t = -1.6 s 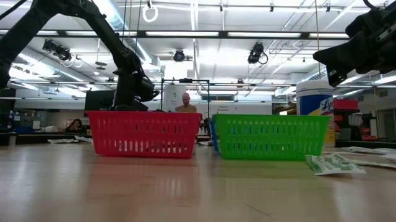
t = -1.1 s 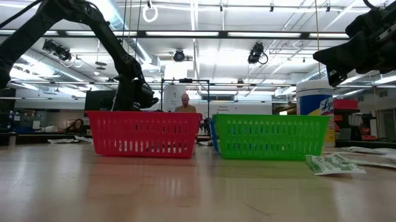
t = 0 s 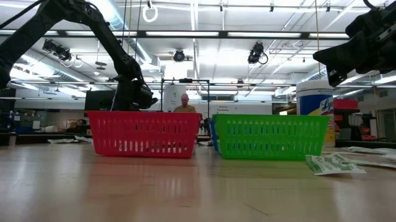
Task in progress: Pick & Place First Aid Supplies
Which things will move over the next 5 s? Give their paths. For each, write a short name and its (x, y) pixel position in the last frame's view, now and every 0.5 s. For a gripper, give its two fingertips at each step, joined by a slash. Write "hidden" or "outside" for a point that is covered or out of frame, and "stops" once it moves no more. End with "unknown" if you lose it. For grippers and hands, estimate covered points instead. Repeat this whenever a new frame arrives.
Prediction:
small white packet: hidden hidden hidden hidden (136, 107) (148, 103) (156, 98) (173, 93) (169, 100) (165, 107) (162, 113)
robot's left gripper: (111, 144)/(112, 144) (111, 140)/(112, 140) (111, 136)/(113, 136) (123, 119)/(125, 119) (139, 107)/(140, 107) (153, 104)/(152, 103) (161, 100)/(159, 99) (178, 94)/(176, 92) (179, 98)/(178, 96) (162, 116)/(160, 115) (163, 117)/(162, 116)

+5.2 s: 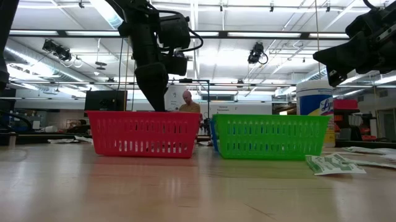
robot's left gripper: (164, 117)/(162, 116) (158, 114)/(155, 113) (130, 113)/(130, 111) (110, 108)/(110, 106) (102, 113)/(102, 113) (103, 113)/(96, 113) (97, 114)/(94, 114) (92, 128)/(87, 128) (91, 136)/(81, 137) (91, 137)/(81, 138) (89, 142)/(78, 143)

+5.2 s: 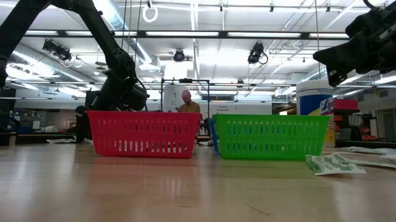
small white packet: (84, 140) (81, 140) (81, 140) (86, 134) (107, 119) (137, 101) (155, 94) (163, 89) (163, 93) (160, 112) hidden
robot's left gripper: (88, 142)/(78, 143) (87, 143)/(80, 143) (88, 142)/(81, 143) (91, 137)/(84, 138) (107, 118)/(102, 120) (141, 102)/(138, 101) (160, 96)/(155, 95) (168, 91)/(163, 88) (166, 96)/(164, 92) (162, 113)/(160, 111) (161, 120)/(158, 119)

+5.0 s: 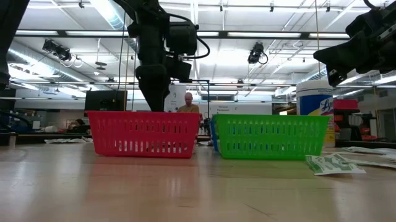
robot's left gripper: (161, 120)/(158, 119) (153, 121)/(149, 120) (153, 121)/(150, 120) (154, 119)/(149, 119) (154, 96)/(151, 94) (120, 98)/(128, 96) (97, 100)/(110, 100) (74, 113)/(88, 117) (73, 117)/(89, 122) (67, 127)/(81, 133) (73, 121)/(87, 126)

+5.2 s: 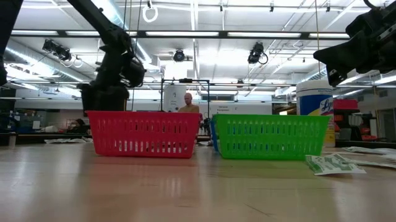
robot's left gripper: (86, 115)/(99, 118) (106, 111)/(110, 110) (113, 111)/(108, 108) (112, 104)/(111, 103) (81, 105)/(88, 110) (82, 113)/(98, 116) (83, 117)/(103, 120) (63, 120)/(83, 127) (62, 128)/(80, 136) (65, 135)/(79, 143) (68, 137)/(78, 142)

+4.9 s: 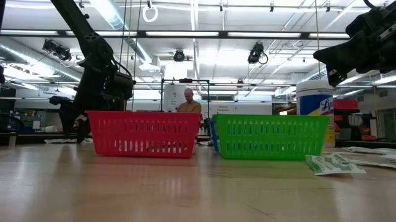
small white packet: (74, 141) (74, 141) (75, 141) (75, 141) (75, 141) (77, 139) (87, 133) (124, 113) (146, 103) (157, 99) (164, 108)
robot's left gripper: (68, 136)/(79, 143) (72, 139)/(78, 142) (73, 140)/(76, 142) (74, 141)/(76, 141) (75, 141)/(76, 141) (74, 141)/(75, 141) (88, 133)/(89, 133) (124, 113)/(125, 113) (146, 102)/(146, 102) (156, 97)/(156, 97) (164, 106)/(165, 106)

